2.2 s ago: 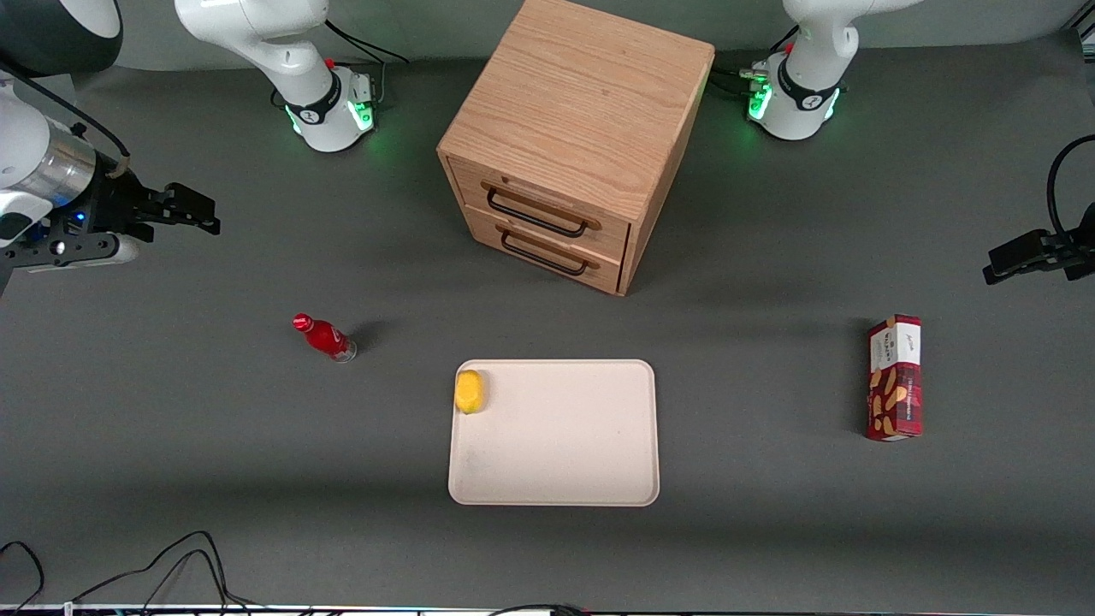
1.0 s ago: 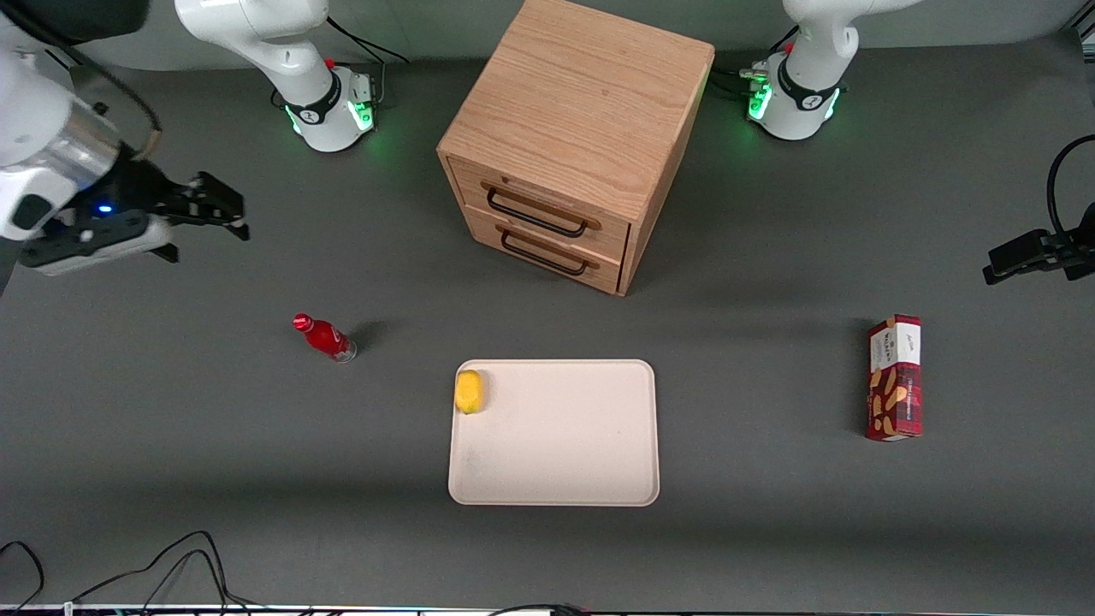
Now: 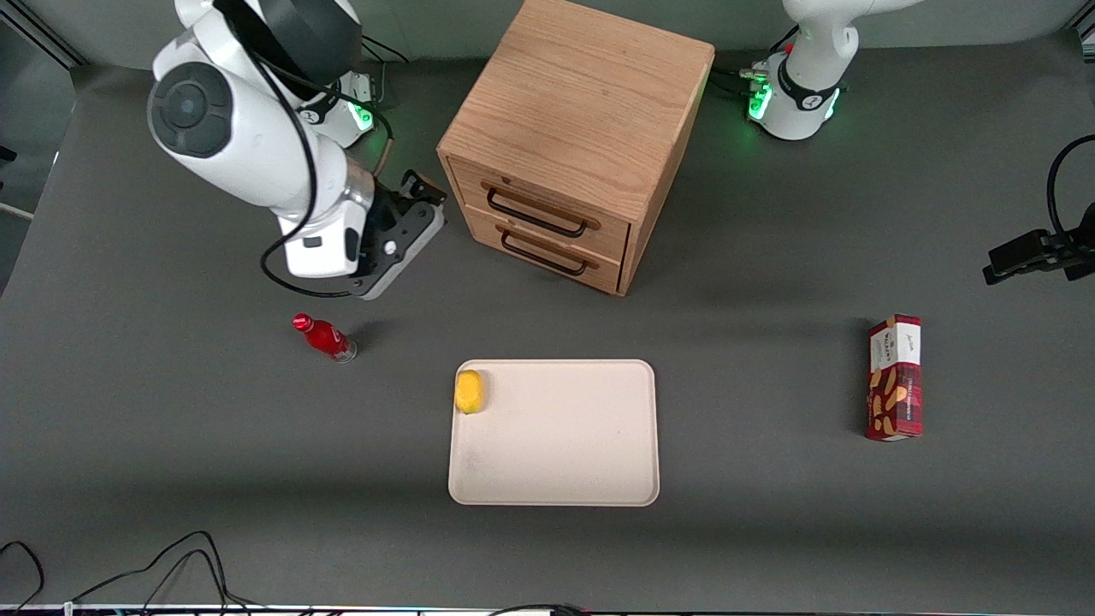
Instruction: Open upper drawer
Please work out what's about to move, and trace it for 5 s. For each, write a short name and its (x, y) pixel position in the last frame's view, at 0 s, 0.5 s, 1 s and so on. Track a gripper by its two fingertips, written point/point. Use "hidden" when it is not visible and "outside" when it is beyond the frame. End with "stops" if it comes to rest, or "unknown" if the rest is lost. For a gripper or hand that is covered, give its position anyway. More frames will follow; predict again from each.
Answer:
gripper: (396, 269)/(439, 222) (459, 252)/(494, 202) (481, 259)/(513, 209) (494, 264)/(524, 215) (503, 265)/(532, 217) (508, 262)/(536, 215) (509, 263)/(537, 216) (510, 266)/(538, 220) (511, 270)/(538, 224) (503, 284)/(531, 239) (500, 288)/(529, 244)

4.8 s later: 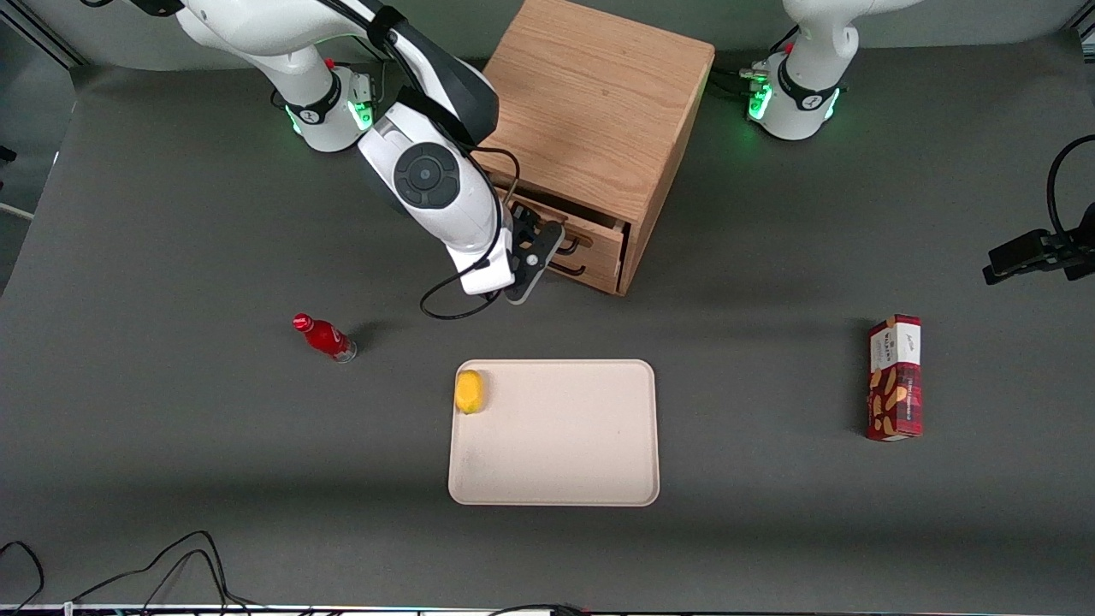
wooden upper drawer with black handle: (563, 154) (557, 167) (549, 183) (542, 197) (536, 208) (529, 222) (522, 234) (517, 245) (512, 255) (508, 264) (508, 264)
gripper: (502, 286)/(530, 241) (494, 298)/(524, 254) (486, 318)/(518, 275) (473, 331)/(507, 288) (463, 342)/(498, 300) (451, 357)/(488, 315) (444, 370)/(482, 328) (435, 380)/(475, 339) (424, 391)/(465, 351) (420, 396)/(462, 356) (413, 390)/(455, 350)

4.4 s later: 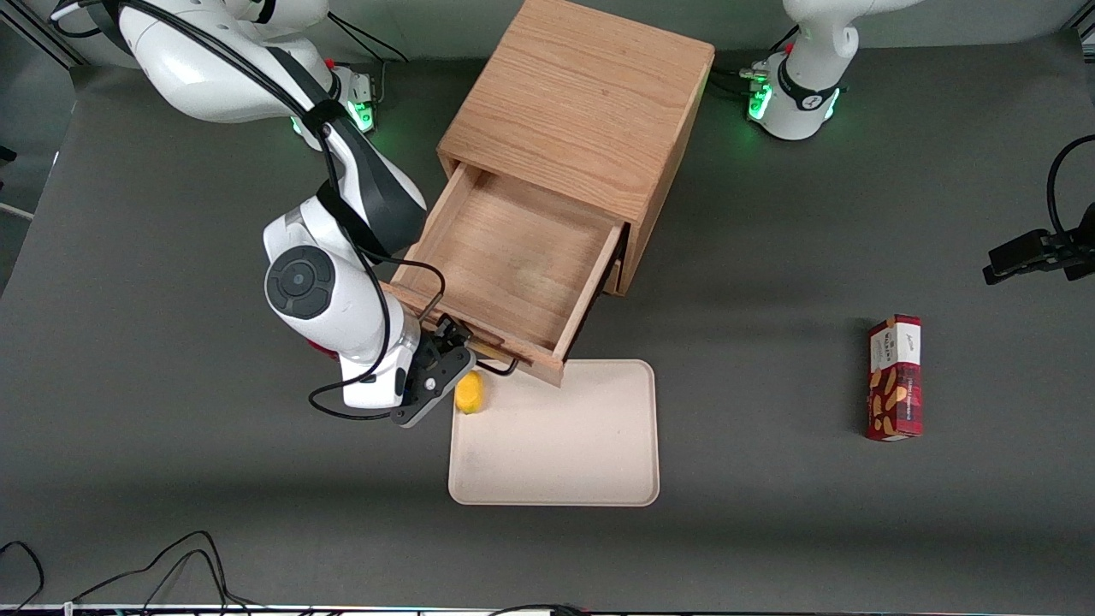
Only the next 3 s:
gripper: (421, 395)/(463, 355) (415, 392)/(457, 352) (408, 383)/(451, 342) (392, 355)/(435, 313) (310, 311)/(362, 272) (213, 247)/(275, 224) (143, 244)/(210, 231)

